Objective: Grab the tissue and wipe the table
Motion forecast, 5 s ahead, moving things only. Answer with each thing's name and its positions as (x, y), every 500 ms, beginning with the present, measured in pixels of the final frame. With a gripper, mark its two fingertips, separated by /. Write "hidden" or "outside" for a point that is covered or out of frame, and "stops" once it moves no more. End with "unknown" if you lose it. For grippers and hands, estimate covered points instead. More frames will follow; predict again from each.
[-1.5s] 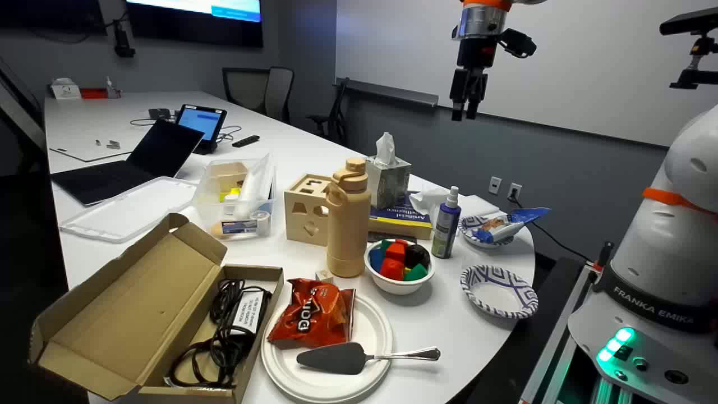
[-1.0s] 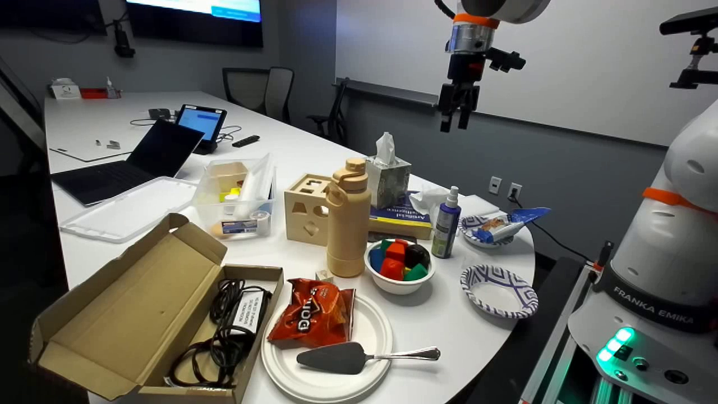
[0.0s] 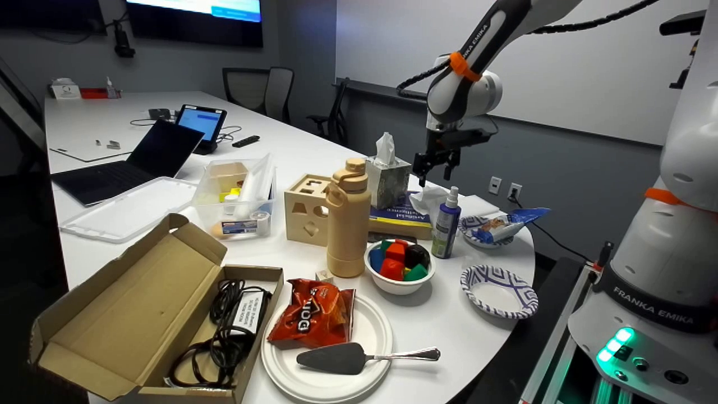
white tissue: (432, 206) (432, 206) (432, 205) (436, 204) (438, 196) (446, 157) (450, 159) (450, 201) (447, 221) (444, 238) (445, 268)
gripper: (446, 180)/(423, 186) (443, 185)/(419, 190) (435, 190)/(424, 192) (434, 194)/(433, 194) (438, 179)/(438, 179) (451, 131)/(450, 131) (452, 109)/(452, 109) (450, 167)/(450, 167) (447, 193)/(447, 193) (446, 204)/(446, 204) (438, 229)/(438, 229)

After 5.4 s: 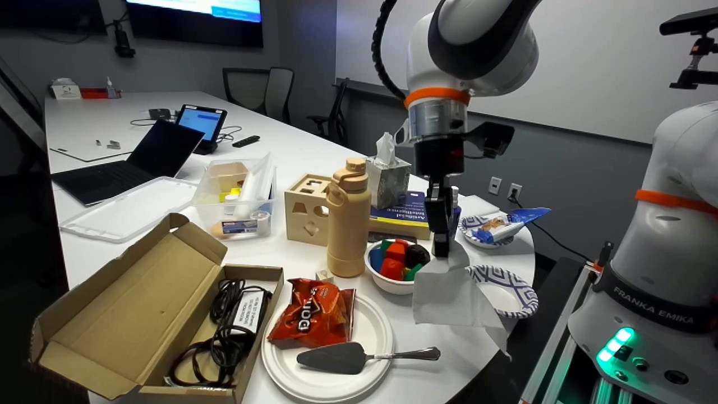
white tissue: (454, 294) (455, 332) (453, 337) (452, 333) (450, 329) (444, 328) stops
gripper: (443, 256)/(443, 256) (443, 293)/(443, 293) (430, 314)/(429, 315) (413, 300)/(399, 311) (427, 280)/(397, 294) (458, 265)/(420, 272) (491, 258)/(450, 265) (491, 280)/(445, 284) (484, 329)/(447, 344) (475, 356)/(444, 383) (460, 355)/(429, 382)

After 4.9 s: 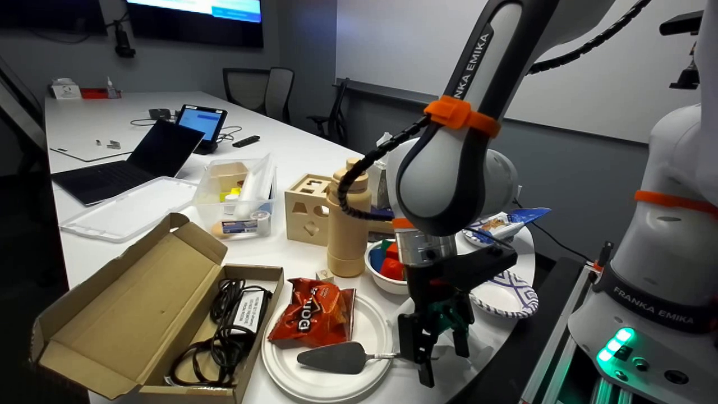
white tissue: (440, 328) (440, 328) (440, 329) (440, 330) (436, 331) (422, 331) (415, 331) (420, 334) (437, 336) (453, 349) (454, 355)
gripper: (462, 356)/(431, 383) (455, 346)/(424, 375) (445, 351)/(426, 368) (432, 354)/(431, 354) (425, 345)/(424, 346) (403, 331)/(402, 331) (386, 325)/(385, 325) (392, 323)/(392, 323) (425, 332)/(424, 332) (445, 345)/(444, 345) (434, 349)/(434, 349)

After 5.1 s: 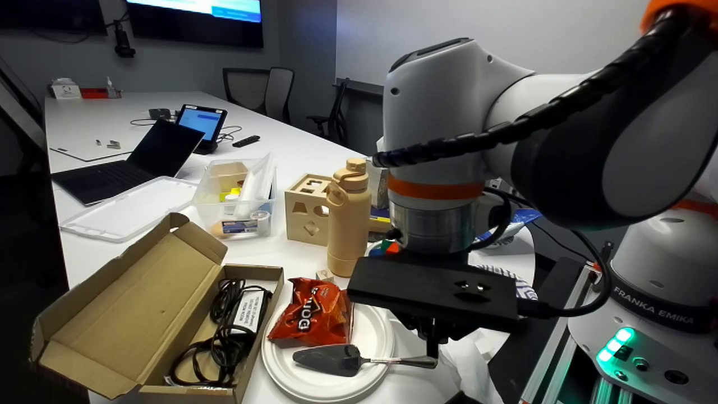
white tissue: (453, 356) (449, 353) (444, 348) (446, 350) (449, 345) (453, 335) (454, 330) (457, 333) (467, 339) (475, 349) (477, 354)
gripper: (433, 349)/(433, 349) (428, 345)/(428, 344) (411, 323)/(410, 323) (413, 330)/(413, 330) (421, 336)/(421, 335) (432, 304)/(432, 304) (432, 296)/(432, 296) (443, 312)/(443, 312) (469, 330)/(468, 330) (490, 364)/(490, 364) (495, 369)/(495, 368)

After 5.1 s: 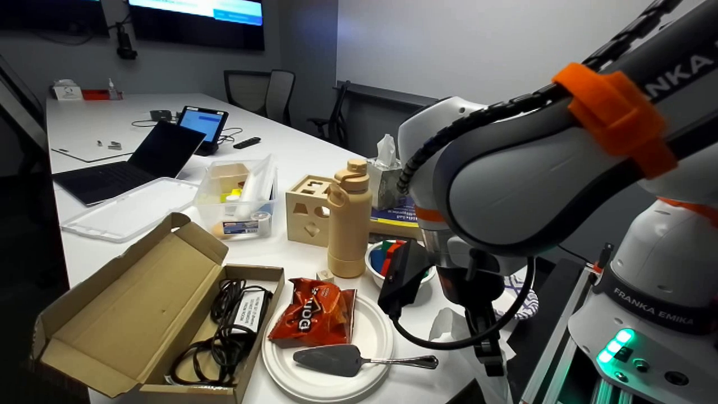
white tissue: (477, 355) (480, 356) (481, 356) (479, 347) (477, 338) (475, 329) (474, 326) (474, 323) (473, 320) (473, 315) (473, 311)
gripper: (497, 369)/(497, 368) (503, 366)/(503, 365) (504, 364)/(504, 363) (501, 362)/(501, 362) (488, 334)/(488, 333) (481, 313)/(481, 313) (492, 310)/(492, 310) (492, 301)/(492, 301) (478, 296)/(479, 296) (473, 279)/(473, 279) (490, 283)/(490, 282)

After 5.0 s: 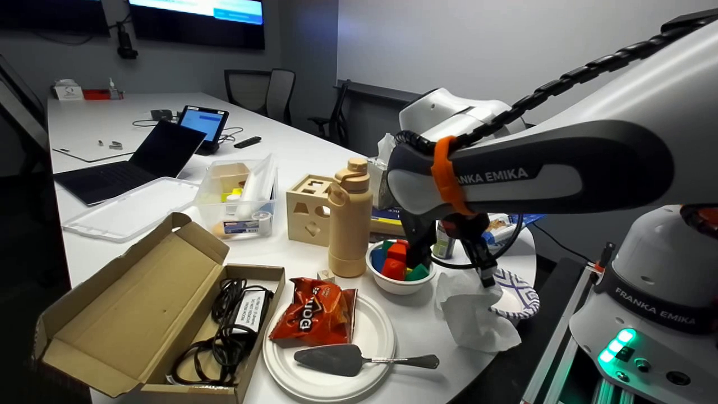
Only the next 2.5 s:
white tissue: (473, 311) (489, 309) (496, 314) stops
gripper: (490, 283)/(490, 282) (516, 287)/(516, 287) (535, 303)/(527, 295) (523, 310)/(504, 286) (498, 302)/(481, 275) (504, 263)/(487, 241)

